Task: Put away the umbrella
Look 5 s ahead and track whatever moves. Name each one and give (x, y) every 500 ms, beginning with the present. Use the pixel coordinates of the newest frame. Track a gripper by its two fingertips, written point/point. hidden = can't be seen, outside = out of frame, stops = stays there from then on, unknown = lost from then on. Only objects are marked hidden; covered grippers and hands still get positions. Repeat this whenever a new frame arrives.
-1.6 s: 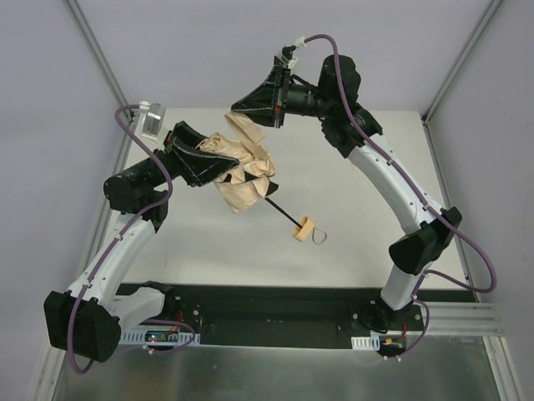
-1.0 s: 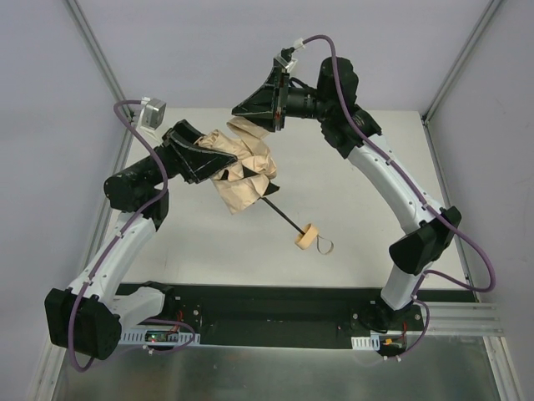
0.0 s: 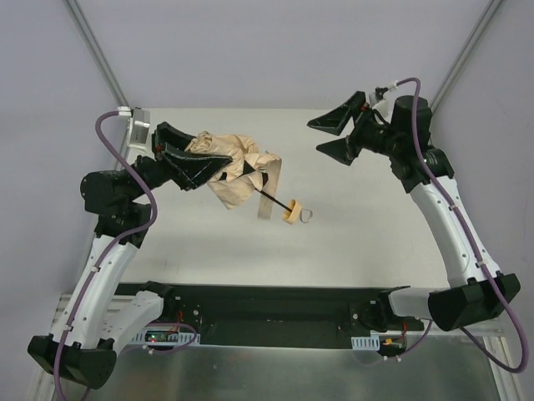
beige and black folding umbrella: (244, 172) (247, 174) (249, 175) (249, 175) (249, 175) (250, 164) (253, 158) (257, 174) (258, 178) (258, 177) (256, 169)
robot's left gripper: (227, 144)/(230, 155) (229, 146)/(233, 153) (230, 149)/(234, 155) (229, 147)/(233, 153) (230, 149)/(233, 154) (230, 148)/(232, 152) (230, 137)/(230, 138) (236, 144)/(235, 146) (238, 150)/(238, 151) (238, 155)/(237, 156) (232, 152)/(231, 155)
robot's right gripper: (309, 123)/(318, 146) (293, 154)/(295, 183) (281, 149)/(277, 178) (275, 155)/(273, 185) (271, 148)/(270, 164) (256, 85)/(256, 85) (216, 120)/(216, 120) (238, 180)/(238, 180) (232, 182)/(232, 182) (234, 126)/(234, 126) (251, 122)/(251, 122)

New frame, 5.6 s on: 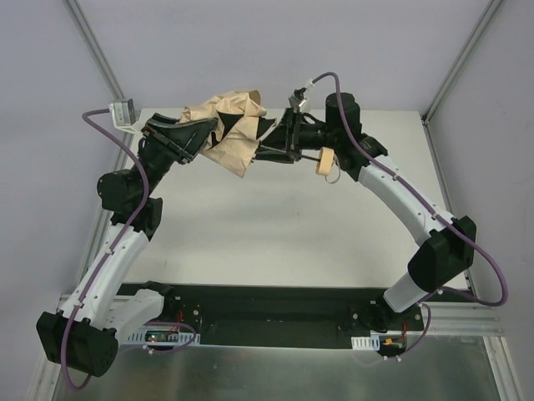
beige and black folding umbrella: (246, 135) (236, 109) (216, 101) (219, 104) (218, 101) (220, 101) (229, 112) (240, 145) (256, 184) (254, 194) (249, 188)
robot's left gripper: (215, 115)/(215, 118) (196, 94)/(192, 91) (181, 98)/(176, 93) (184, 101)/(179, 96) (184, 100)/(178, 96) (192, 78)/(193, 76) (200, 84)/(203, 86) (205, 123)/(201, 121) (236, 160)/(237, 155) (234, 175)/(238, 173) (229, 170)/(232, 166)
robot's right gripper: (254, 149)/(257, 155) (286, 143)/(301, 127) (237, 124)/(246, 109) (226, 115)/(233, 102) (218, 119)/(221, 116) (220, 149)/(220, 149) (232, 137)/(232, 137) (260, 120)/(260, 120) (273, 124)/(273, 124) (236, 125)/(236, 125) (224, 175)/(224, 175)

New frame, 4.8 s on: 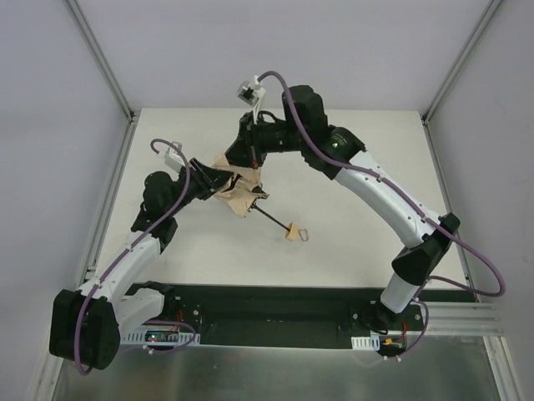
beige and black folding umbrella: (251, 195) (247, 160) (243, 114) (249, 86) (249, 68) (247, 58) (260, 74) (263, 78) (264, 79) (268, 83) (267, 126)
robot's left gripper: (229, 175)/(233, 172) (217, 168)/(221, 164) (207, 104)/(209, 99) (220, 77)/(217, 71) (213, 60)/(208, 55) (208, 39)/(201, 36) (228, 51)/(221, 49) (232, 54)/(226, 52) (233, 55)/(227, 52) (239, 57)/(232, 54) (243, 96)/(236, 91)
robot's right gripper: (220, 161)/(220, 161) (256, 173)/(256, 173) (236, 182)/(236, 182) (234, 151)/(234, 151) (234, 163)/(265, 149) (292, 170)/(314, 184) (258, 146)/(253, 179) (247, 137)/(241, 163) (257, 129)/(250, 156) (242, 135)/(241, 138) (260, 104)/(260, 104)

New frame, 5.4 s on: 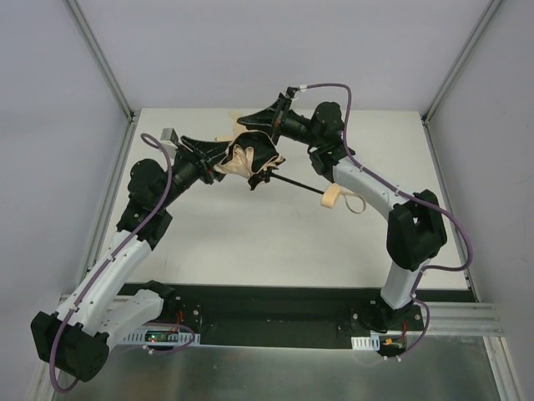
beige and black folding umbrella: (266, 164) (265, 184) (263, 204) (262, 224) (257, 236) (253, 245) (247, 251) (241, 260) (241, 259) (243, 254) (243, 244)
robot's left gripper: (241, 151)/(238, 143) (236, 185)/(236, 177) (237, 192)/(239, 183) (237, 223)/(240, 215) (231, 236)/(237, 230) (232, 239)/(239, 234) (224, 241)/(231, 237) (218, 245)/(225, 241) (220, 247)/(227, 243) (221, 245)/(226, 239) (218, 238)/(223, 234)
robot's right gripper: (239, 118)/(239, 118) (242, 144)/(242, 144) (245, 158)/(245, 158) (240, 204)/(240, 204) (238, 226)/(238, 226) (238, 229)/(238, 229) (229, 226)/(229, 226) (226, 245)/(226, 245) (225, 247)/(225, 247) (224, 246)/(224, 246) (226, 237)/(226, 237)

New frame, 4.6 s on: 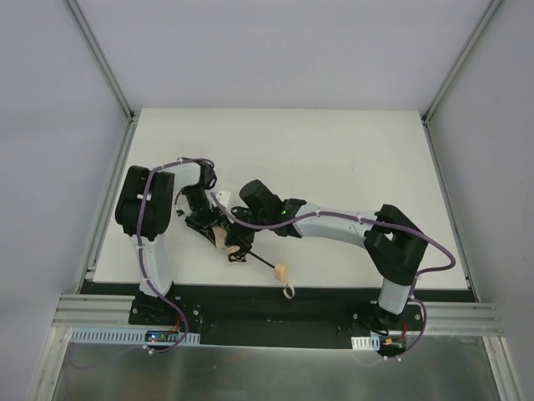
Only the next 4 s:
beige and black folding umbrella: (244, 252) (242, 242) (239, 241) (250, 221) (227, 191) (206, 207) (200, 242) (183, 236) (168, 234)
robot's left gripper: (221, 244)/(226, 238) (218, 237)/(223, 233) (217, 230)/(222, 225) (227, 218)/(231, 213) (214, 175)/(220, 168) (182, 173)/(192, 170) (193, 220)/(201, 217) (172, 215)/(180, 213) (151, 209)/(181, 201)
robot's right gripper: (224, 244)/(224, 244) (226, 236)/(226, 236) (225, 239)/(225, 238) (245, 261)/(244, 243) (270, 219)/(291, 202) (298, 209)/(320, 200) (307, 215)/(327, 209) (308, 220)/(328, 213) (310, 220)/(334, 213)

